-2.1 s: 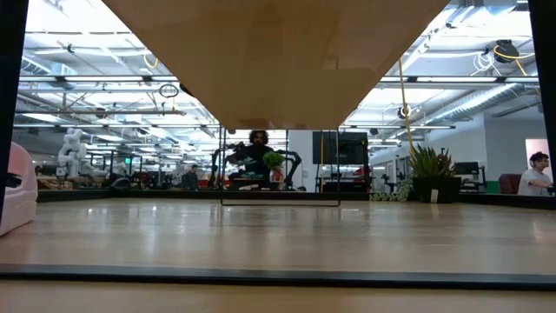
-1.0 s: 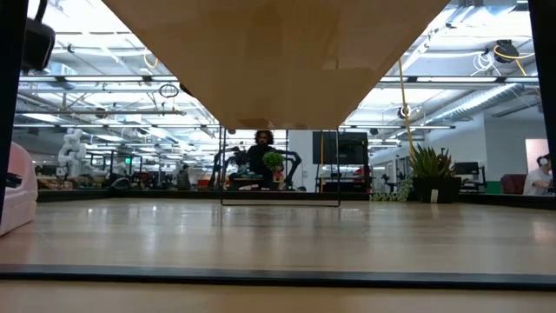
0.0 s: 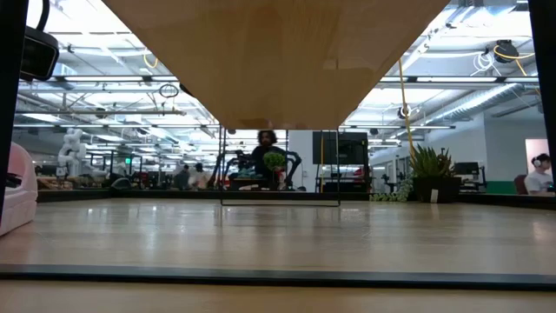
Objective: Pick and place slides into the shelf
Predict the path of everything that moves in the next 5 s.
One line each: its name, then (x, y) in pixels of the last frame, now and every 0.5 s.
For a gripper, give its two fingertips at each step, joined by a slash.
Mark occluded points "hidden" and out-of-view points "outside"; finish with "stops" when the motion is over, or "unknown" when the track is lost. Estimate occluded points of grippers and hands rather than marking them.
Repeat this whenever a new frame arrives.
pink slide sandal: (13, 188) (13, 188) (13, 188) (16, 188) (17, 188) (17, 188) (17, 188) (16, 188) (18, 186) (22, 181) (21, 171)
robot's left gripper: (7, 93)/(9, 87) outside outside outside outside/(7, 116) outside outside outside outside outside outside

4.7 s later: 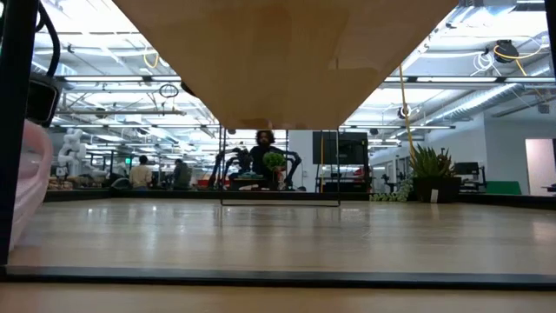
pink slide sandal: (24, 179) (19, 165) (52, 127) (87, 42) hidden hidden hidden (420, 26) (395, 30) hidden hidden
robot's left gripper: outside outside (34, 55)/(34, 55) outside outside outside outside outside outside (226, 22)/(226, 22) (233, 24)/(233, 24)

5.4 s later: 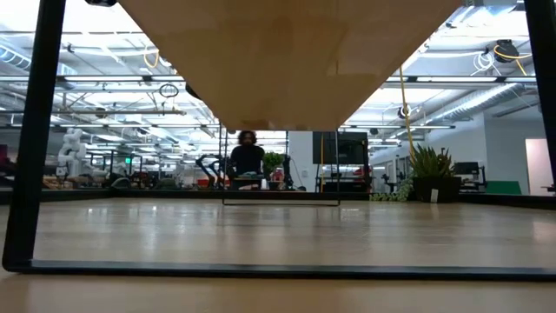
robot's left gripper: (232, 26)/(232, 26) (229, 35)/(238, 28) (224, 39)/(242, 25) (221, 39)/(240, 25) (205, 35)/(224, 20) (138, 2)/outside outside outside outside outside outside

